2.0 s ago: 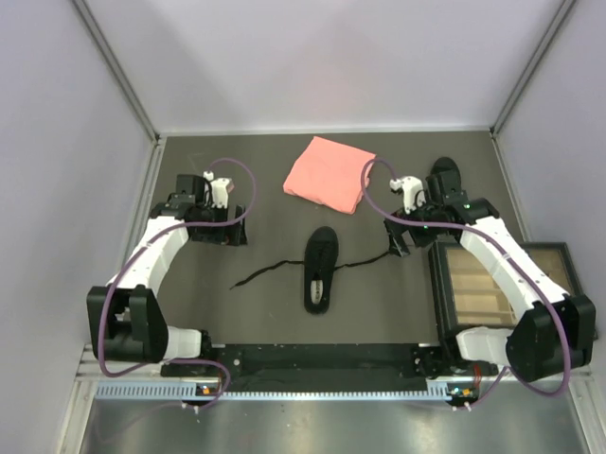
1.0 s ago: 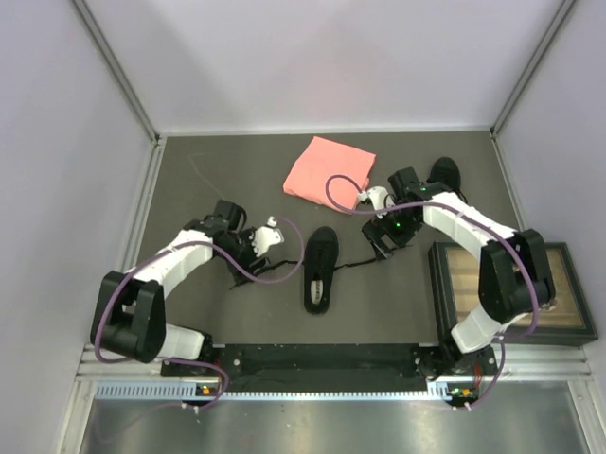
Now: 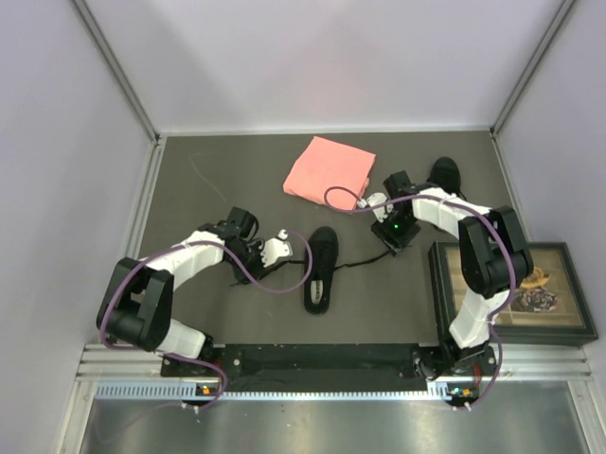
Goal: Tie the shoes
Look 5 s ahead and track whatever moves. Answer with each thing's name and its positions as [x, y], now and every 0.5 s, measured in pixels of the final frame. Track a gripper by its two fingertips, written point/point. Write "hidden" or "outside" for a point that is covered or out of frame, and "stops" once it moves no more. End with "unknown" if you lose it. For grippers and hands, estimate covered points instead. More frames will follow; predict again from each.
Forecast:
black shoelace end: [266, 270] [267, 276] [269, 285] [272, 296] [274, 287] [274, 281] stops
black shoelace end: [369, 259] [343, 252] [308, 246] [291, 262] [289, 259] [289, 255] [282, 249] stops
robot's left gripper: [256, 280]/[256, 280] [262, 272]/[262, 272] [262, 295]/[262, 295] [262, 310]/[262, 310] [268, 307]/[268, 307] [281, 249]/[281, 249] [255, 235]/[262, 243] [263, 282]/[263, 290] [263, 285]/[257, 297] [266, 283]/[261, 293] [267, 287]/[267, 287]
robot's right gripper: [394, 254]/[402, 246] [358, 223]/[358, 223] [298, 237]/[298, 237] [259, 267]/[259, 267] [259, 268]/[265, 261] [318, 226]/[325, 218] [337, 244]/[342, 239] [338, 245]/[342, 241] [338, 246]/[342, 242] [338, 247]/[343, 243] [334, 251]/[337, 249]

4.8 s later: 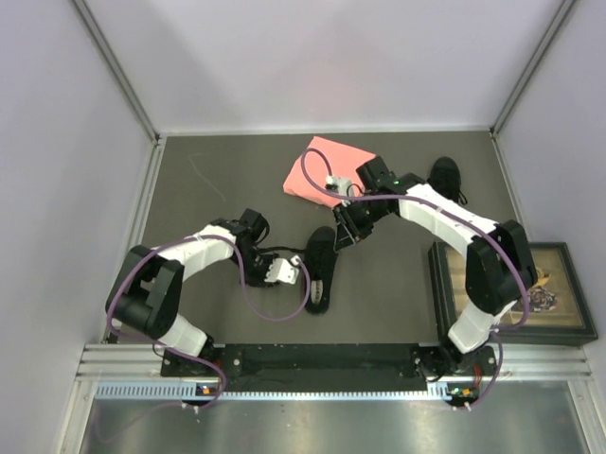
black shoelace end: [275, 279] [276, 276] [279, 273] [283, 269] [294, 265] [308, 260] [315, 257] stops
robot's left gripper: [266, 285]/[266, 287] [272, 288]/[272, 288] [281, 281]/[281, 281] [291, 274]/[291, 274] [306, 269]/[306, 269] [316, 265]/[316, 265] [321, 257]/[321, 257] stops
robot's right gripper: [336, 249]/[339, 247] [327, 259]/[331, 256] [321, 265]/[325, 262] [323, 263]/[323, 263] [325, 258]/[325, 258] [325, 257]/[325, 257] [324, 258]/[324, 258] [336, 245]/[337, 245] [332, 260]/[333, 260] [327, 260]/[329, 260] [325, 259]/[327, 259]

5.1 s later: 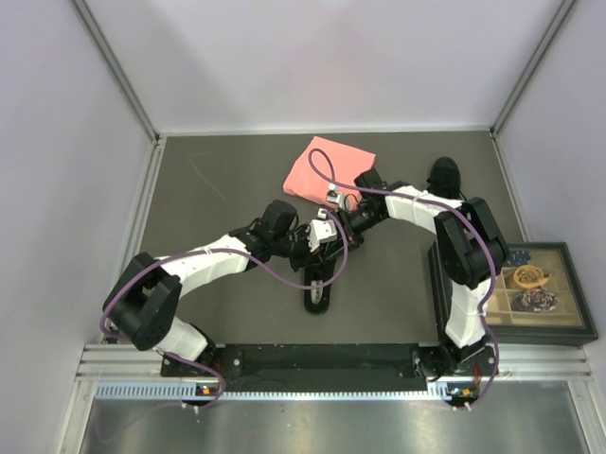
black shoelace end: [315, 257] [317, 257] [324, 257] [327, 255] [329, 255] [339, 255] [346, 253] [327, 237] [315, 234] [308, 241] [304, 249]
black shoelace end: [281, 249] [281, 249] [281, 251] [281, 252] [280, 253] [268, 256] [266, 256] [303, 274] [341, 295] [352, 302] [352, 302]
robot's left gripper: [322, 262]/[322, 262] [322, 262]/[322, 262] [288, 244]/[293, 256] [264, 246]/[268, 259] [258, 251]/[258, 251] [230, 252]/[230, 252] [225, 260]/[225, 260] [309, 273]/[309, 273] [380, 286]/[379, 295] [278, 221]/[285, 247] [286, 227]/[286, 249]
robot's right gripper: [325, 258]/[327, 259] [324, 263]/[324, 263] [329, 259]/[329, 259] [335, 254]/[335, 254] [340, 253]/[340, 253] [350, 254]/[350, 254] [361, 252]/[361, 252] [331, 227]/[331, 227] [310, 232]/[310, 232] [306, 235]/[306, 235] [303, 245]/[303, 245]

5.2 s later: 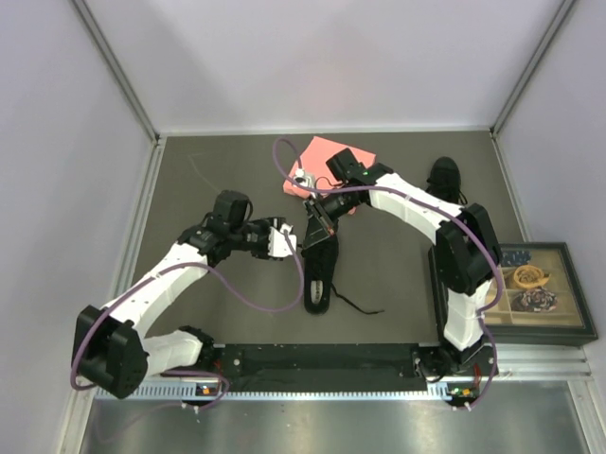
black shoelace end: [303, 251] [300, 249] [297, 247] [297, 247] [292, 246] [286, 245] [275, 244] [268, 247] [263, 253] [260, 256] [259, 259]
black shoelace end: [352, 302] [352, 302] [352, 302] [352, 302] [357, 292] [368, 274] [371, 272] [372, 274] [371, 277] stops
robot's left gripper: [289, 232]/[288, 248] [290, 242]/[290, 242] [285, 250]/[285, 250] [284, 253]/[284, 253] [282, 252]/[282, 252] [271, 248]/[271, 248] [248, 231]/[248, 231] [224, 234]/[224, 234] [211, 244]/[211, 244] [209, 252]/[209, 252] [210, 257]/[210, 257]
robot's right gripper: [303, 247]/[303, 247] [311, 256]/[316, 247] [367, 294]/[372, 281] [367, 313]/[369, 300] [365, 302]/[365, 302] [400, 273]/[400, 273] [414, 276]/[414, 276] [416, 284]/[416, 284] [414, 284]/[414, 284] [414, 289]/[414, 289] [414, 290]/[414, 290]

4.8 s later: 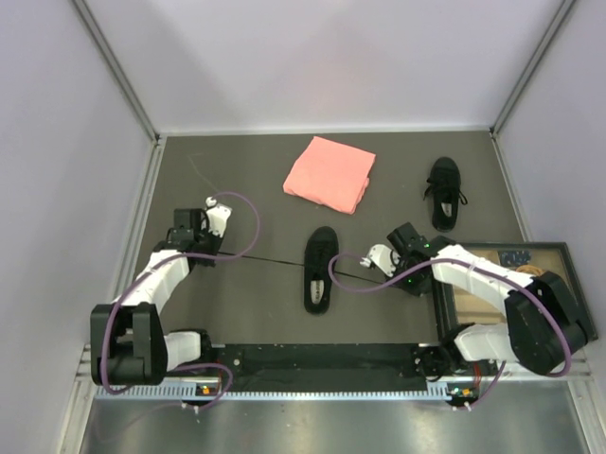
black shoelace end: [259, 258] [259, 260] [262, 260] [264, 262] [267, 265] [270, 268] [270, 268] [270, 267] [272, 265] [282, 264] [293, 268]
robot's left gripper: [211, 256]/[211, 256] [210, 260]/[210, 260] [218, 260]/[218, 260] [220, 257]/[230, 263] [217, 222]/[237, 237] [257, 237]/[265, 263] [278, 266]/[278, 275] [286, 264]/[286, 271] [291, 269]/[291, 269] [305, 255]/[305, 255] [321, 262]/[321, 262]
robot's right gripper: [414, 291]/[414, 291] [415, 288]/[415, 288] [410, 287]/[411, 284] [399, 287]/[406, 274] [391, 242]/[412, 215] [376, 243]/[393, 212] [374, 256]/[390, 230] [380, 268]/[397, 245] [383, 268]/[401, 247] [386, 277]/[404, 257] [387, 281]/[401, 271]

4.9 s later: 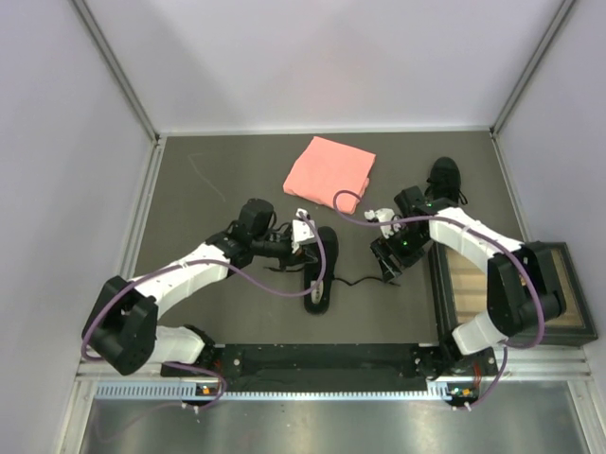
black shoelace end: [366, 280] [366, 280] [366, 280] [329, 231] [305, 246] [303, 261] stops
robot's left gripper: [318, 260]/[318, 260] [324, 265]/[324, 265] [323, 266]/[323, 266] [322, 269]/[322, 269] [319, 272]/[319, 272] [318, 270]/[318, 270] [320, 267]/[320, 267] [321, 267]/[321, 267] [321, 267]/[321, 267] [320, 266]/[320, 266] [310, 258]/[309, 274]
robot's right gripper: [387, 280]/[401, 269] [387, 283]/[398, 274] [387, 283]/[387, 283] [344, 217]/[344, 217] [293, 248]/[293, 248] [319, 241]/[326, 234] [324, 261]/[328, 256] [319, 265]/[321, 262] [318, 266]/[320, 262] [320, 268]/[320, 268] [325, 263]/[325, 263]

